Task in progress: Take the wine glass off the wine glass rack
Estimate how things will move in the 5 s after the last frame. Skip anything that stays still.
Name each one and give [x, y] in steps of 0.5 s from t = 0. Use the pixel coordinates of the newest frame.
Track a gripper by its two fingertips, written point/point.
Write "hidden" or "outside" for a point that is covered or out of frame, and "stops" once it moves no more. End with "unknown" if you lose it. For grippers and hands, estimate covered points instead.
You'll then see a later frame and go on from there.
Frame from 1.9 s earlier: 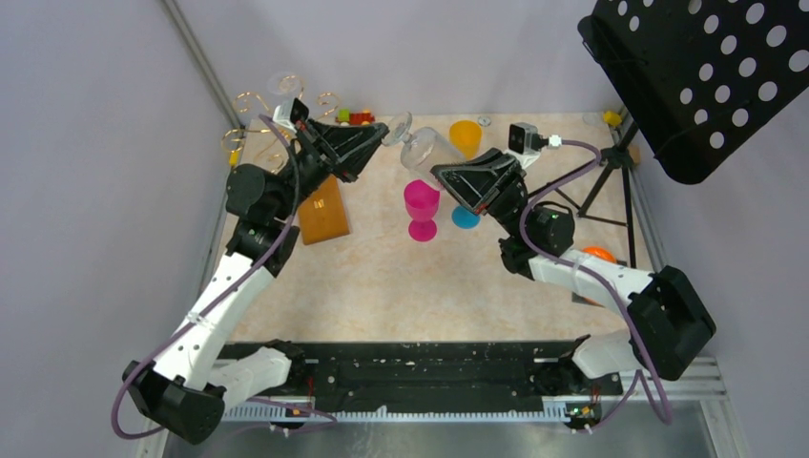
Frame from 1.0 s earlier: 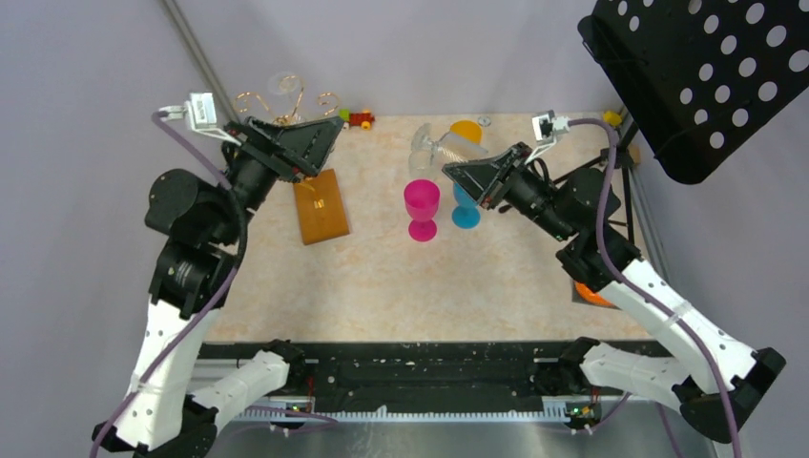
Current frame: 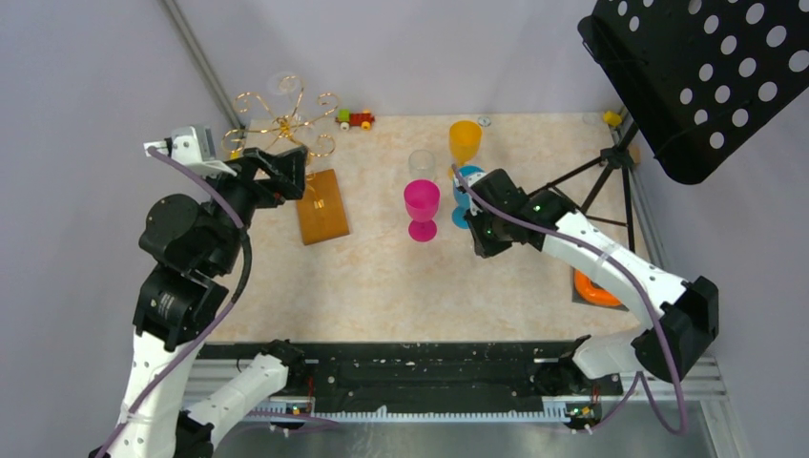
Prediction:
robot's left gripper: [264, 153]/[304, 147] [251, 154]/[293, 146] [252, 149]/[292, 140] [276, 143]/[318, 132] [281, 148]/[321, 134] [255, 110]/[278, 85] [258, 96]/[269, 73] [267, 94]/[272, 80] [269, 95]/[273, 79] [278, 86]/[278, 84] [279, 84]/[279, 84]
robot's right gripper: [479, 250]/[482, 248] [474, 261]/[477, 259] [467, 262]/[478, 256] [464, 229]/[481, 223] [486, 198]/[503, 194] [507, 193]/[525, 189] [508, 195]/[526, 191] stops

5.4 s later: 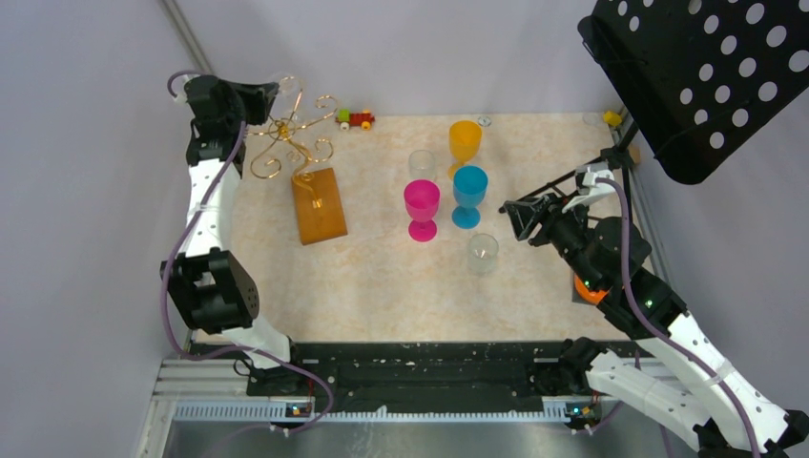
tall clear wine glass: [286, 101] [286, 101] [286, 99] [289, 97] [294, 95] [297, 93] [286, 88] [276, 83] [265, 75] [297, 65] [328, 55]
robot's left gripper: [275, 85]/[275, 85] [272, 90]/[273, 80] [274, 85]/[274, 84] [277, 73]/[277, 73] [285, 70]/[285, 70] [285, 79]/[285, 79] [263, 79]/[263, 79] [252, 73]/[252, 73] [248, 55]/[248, 55] [263, 41]/[263, 41] [308, 30]/[308, 30]

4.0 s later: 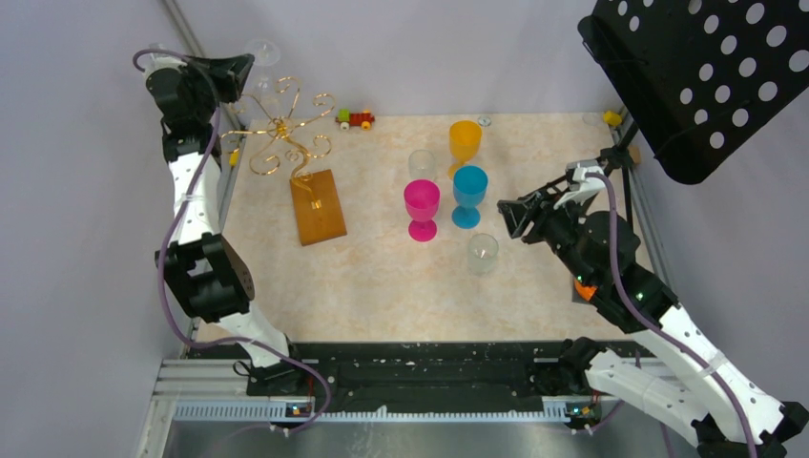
tall clear wine glass: [265, 75] [297, 65] [328, 55] [354, 79] [378, 113] [402, 147] [406, 166] [405, 179] [409, 185] [442, 155] [453, 141]
robot's left gripper: [249, 56]/[249, 56] [262, 41]/[262, 41] [307, 31]/[307, 31] [348, 49]/[348, 49] [365, 75]/[365, 75] [379, 123]/[379, 123] [387, 156]/[387, 156] [383, 162]/[383, 162] [381, 168]/[376, 156] [370, 173]/[371, 160] [386, 173]/[377, 170]
robot's right gripper: [501, 200]/[518, 197] [499, 199]/[516, 196] [497, 199]/[514, 196] [479, 201]/[497, 195] [441, 187]/[463, 164] [420, 186]/[437, 154] [405, 182]/[415, 154] [399, 177]/[402, 166] [402, 174]/[402, 172] [457, 133]/[458, 132] [492, 110]/[492, 109]

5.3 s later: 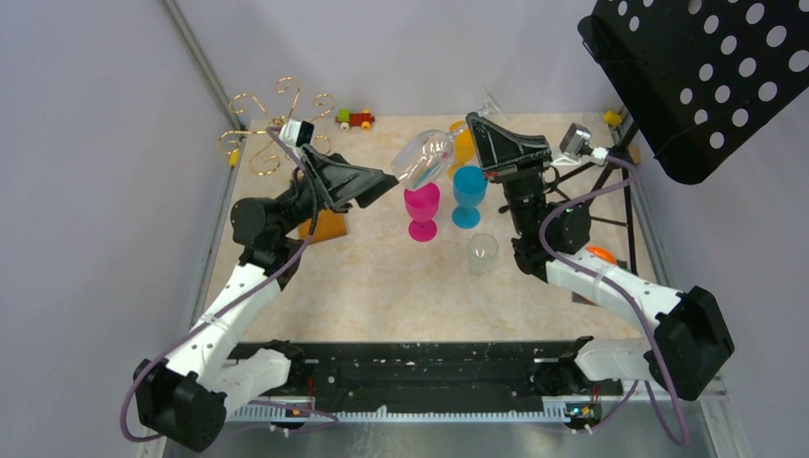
tall clear wine glass: [439, 147] [428, 150] [417, 155] [401, 162] [385, 169] [397, 198] [417, 224] [426, 244] [423, 250] stops
robot's left gripper: [397, 176]/[382, 171] [395, 170]/[388, 165] [386, 162]/[386, 162] [378, 154]/[378, 154] [369, 171]/[369, 171] [378, 214]/[378, 214] [407, 232]/[407, 232] [438, 243]/[438, 243] [435, 249]/[435, 249] [431, 247]/[438, 251] [406, 220]/[439, 240]
robot's right gripper: [472, 113]/[472, 113] [461, 121]/[461, 120] [459, 130]/[460, 126] [447, 158]/[456, 139] [458, 186]/[474, 171] [486, 200]/[506, 192] [496, 207]/[518, 202] [511, 207]/[533, 203] [515, 208]/[536, 205] stops

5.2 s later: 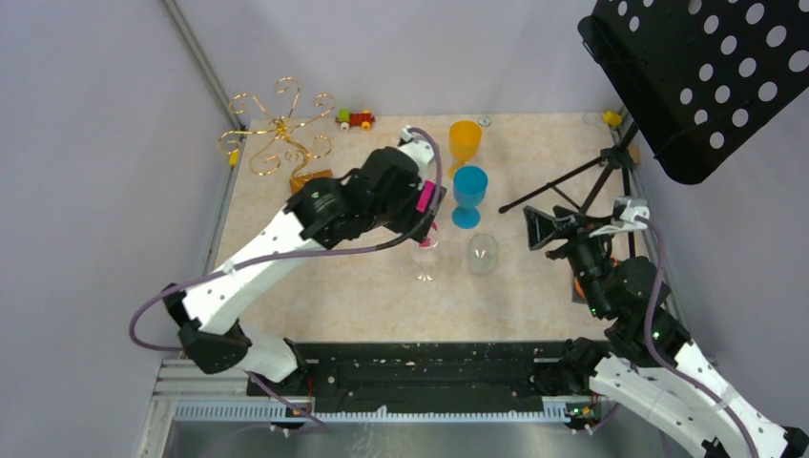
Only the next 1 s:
robot's left gripper: [392, 204]/[429, 224] [305, 196]/[348, 205] [240, 208]/[284, 200]
robot's right gripper: [527, 206]/[553, 205] [602, 203]/[635, 208] [662, 210]/[697, 221]

